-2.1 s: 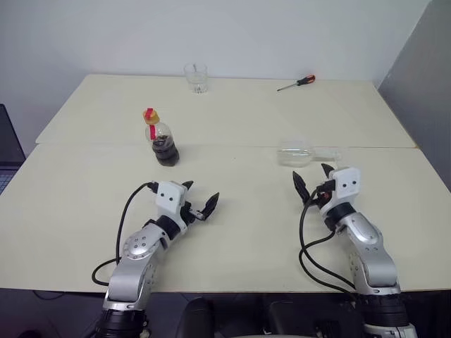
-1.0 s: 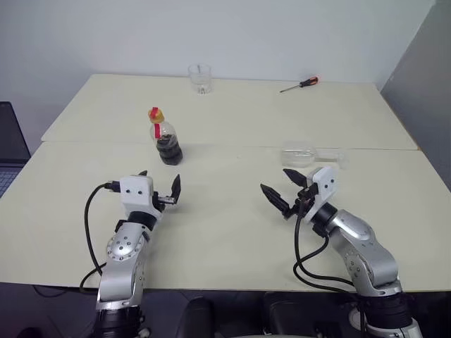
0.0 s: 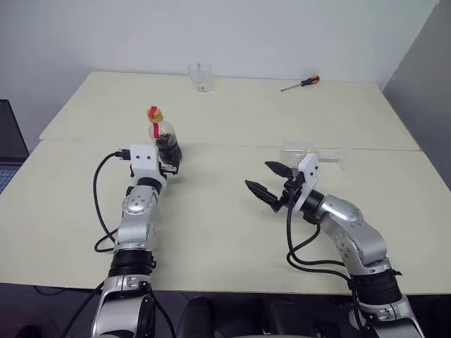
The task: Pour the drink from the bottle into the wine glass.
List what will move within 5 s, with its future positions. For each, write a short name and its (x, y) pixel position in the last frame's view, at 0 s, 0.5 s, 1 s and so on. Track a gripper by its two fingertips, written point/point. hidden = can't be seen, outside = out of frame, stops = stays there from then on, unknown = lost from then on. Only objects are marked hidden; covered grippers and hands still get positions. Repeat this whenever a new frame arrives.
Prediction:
plastic bottle of dark drink: (164, 139) (165, 139) (168, 138) (178, 138) (201, 149) (229, 165) (237, 170) stops
yellow bottle cap with red tape: (154, 115) (155, 115) (161, 113) (171, 114) (195, 125) (230, 141) (240, 147) stops
left gripper: (144, 143)/(175, 144) (151, 140)/(179, 143) (159, 141)/(179, 144) (168, 141)/(187, 146) (191, 150)/(210, 159) (220, 166)/(239, 177) (228, 169)/(246, 180) stops
right gripper: (245, 180)/(264, 162) (245, 182)/(266, 164) (247, 178)/(268, 161) (247, 163)/(269, 144) (246, 158)/(267, 137) (234, 152)/(257, 132) (230, 146)/(253, 133) (232, 145)/(248, 135) (233, 144)/(243, 138) (232, 147)/(240, 138) (231, 150)/(235, 139)

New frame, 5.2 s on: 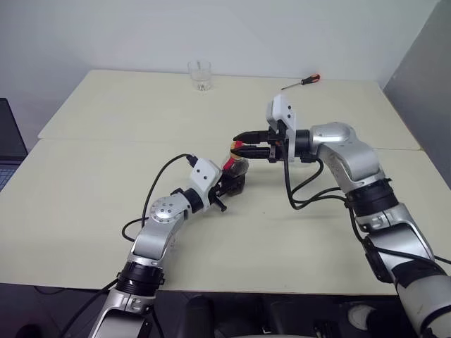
plastic bottle of dark drink: (235, 170) (237, 170) (242, 169) (244, 168) (244, 167) (243, 167) (243, 166) (244, 165) stops
yellow bottle cap with red tape: (237, 148) (240, 147) (244, 147) (246, 146) (247, 145) (247, 145) (248, 143) (249, 142) (249, 140) (251, 139) (252, 138)
left gripper: (226, 168)/(243, 180) (229, 168)/(246, 179) (233, 166)/(250, 177) (234, 165)/(252, 176) (235, 165)/(252, 176) (235, 165)/(252, 176) (234, 164)/(252, 175) (234, 163)/(251, 174) stops
right gripper: (230, 151)/(233, 139) (235, 152)/(239, 135) (237, 132)/(248, 108) (231, 125)/(256, 111) (229, 128)/(257, 119) (227, 133)/(255, 127) (237, 137)/(264, 131) (252, 141)/(279, 134) (241, 135)/(268, 128) (226, 126)/(254, 120) (232, 130)/(259, 123)

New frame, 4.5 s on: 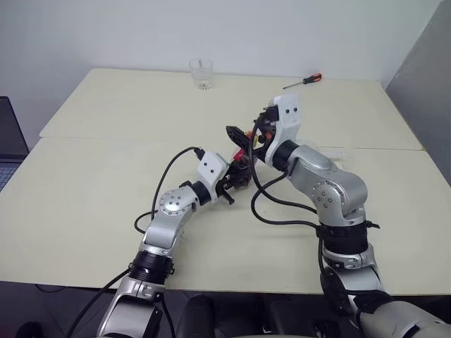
plastic bottle of dark drink: (243, 163) (245, 162) (247, 162) (248, 161) (247, 161) (248, 158) (250, 155) (250, 154) (249, 156) (248, 158) (247, 161)
yellow bottle cap with red tape: (251, 139) (252, 138) (254, 138) (255, 137) (255, 137) (256, 133) (260, 129) (259, 129) (256, 132) (256, 134) (254, 137)
left gripper: (234, 161)/(252, 172) (235, 161)/(252, 171) (236, 160)/(253, 171) (237, 160)/(254, 170) (237, 160)/(254, 170) (237, 157)/(254, 168) (237, 154)/(255, 164) (237, 154)/(255, 163) (237, 155)/(254, 165) (237, 158)/(254, 168) (236, 160)/(253, 171)
right gripper: (226, 126)/(254, 120) (232, 130)/(259, 123) (238, 133)/(265, 126) (242, 138)/(268, 130) (245, 136)/(259, 132) (247, 132)/(260, 128) (252, 127)/(265, 125) (246, 129)/(262, 123) (234, 132)/(257, 119) (230, 132)/(255, 117) (231, 128)/(256, 116)

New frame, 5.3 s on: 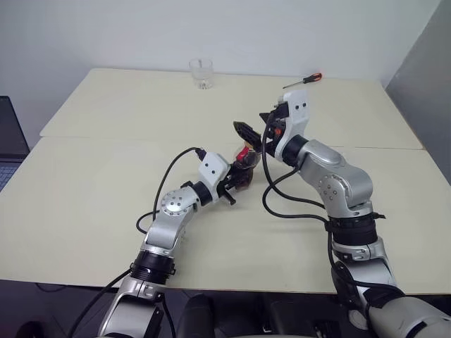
plastic bottle of dark drink: (246, 162) (247, 162) (244, 160) (242, 158) (228, 152) (170, 137) (154, 144) (138, 151) stops
yellow bottle cap with red tape: (252, 139) (254, 139) (261, 138) (270, 137) (279, 137) (289, 137) stops
left gripper: (235, 162)/(252, 173) (235, 162)/(252, 173) (233, 160)/(250, 171) (230, 159)/(247, 169) (217, 154)/(234, 163) (160, 143)/(180, 146) (146, 149)/(166, 151) (131, 155)/(151, 156) (126, 154)/(158, 155) (123, 162)/(157, 161) (139, 185)/(173, 186)
right gripper: (233, 122)/(259, 114) (235, 130)/(260, 122) (243, 129)/(262, 123) (253, 127)/(265, 124) (267, 122)/(273, 121) (290, 109)/(296, 109) (285, 113)/(291, 113) (280, 118)/(285, 118) stops

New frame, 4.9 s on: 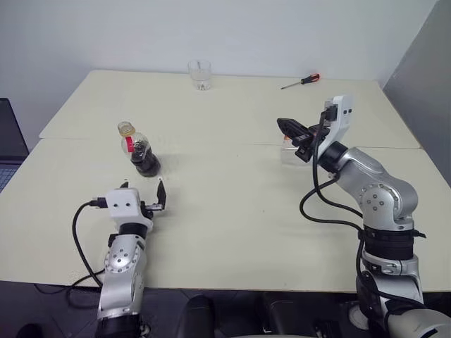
clear wine glass: (311, 155) (311, 155) (311, 155) (311, 155) (311, 155) (302, 148) (270, 139) (239, 131) (229, 133) (232, 139) (235, 149)
left gripper: (127, 180)/(161, 178) (177, 178)/(206, 186) (225, 169)/(249, 187) (226, 170)/(249, 187) (227, 171)/(250, 188) (224, 170)/(247, 187) (208, 165)/(233, 179) (191, 161)/(219, 171) (175, 158)/(203, 165) (178, 156)/(206, 164) (180, 154)/(208, 161)
right gripper: (277, 119)/(282, 118) (294, 139)/(302, 131) (311, 163)/(323, 146) (315, 162)/(324, 148) (319, 161)/(324, 150) (313, 154)/(316, 147) (277, 150)/(281, 145) (241, 147)/(245, 143) (226, 146)/(232, 144) (227, 153)/(233, 151) (229, 163)/(235, 161)

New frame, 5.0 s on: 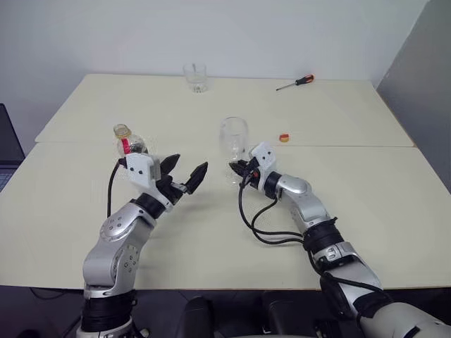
plastic bottle of dark drink: (138, 151) (138, 151) (138, 151) (138, 151) (138, 151) (138, 151) (138, 151) (140, 150) (142, 148) (148, 138) (154, 124)
left gripper: (180, 154)/(208, 161) (183, 153)/(210, 161) (182, 151)/(209, 159) (153, 171)/(186, 174) (130, 173)/(166, 172) (112, 174)/(148, 169) (114, 165)/(149, 162) (123, 158)/(153, 157) (131, 152)/(156, 155) (139, 141)/(159, 145) (144, 128)/(164, 132)
right gripper: (229, 163)/(235, 161) (223, 184)/(234, 173) (225, 186)/(242, 166) (283, 187)/(296, 163) (287, 132)/(300, 101) (271, 139)/(283, 106) (264, 140)/(276, 106) (263, 142)/(274, 107) (261, 144)/(273, 109) (265, 145)/(278, 110) (271, 145)/(285, 112)

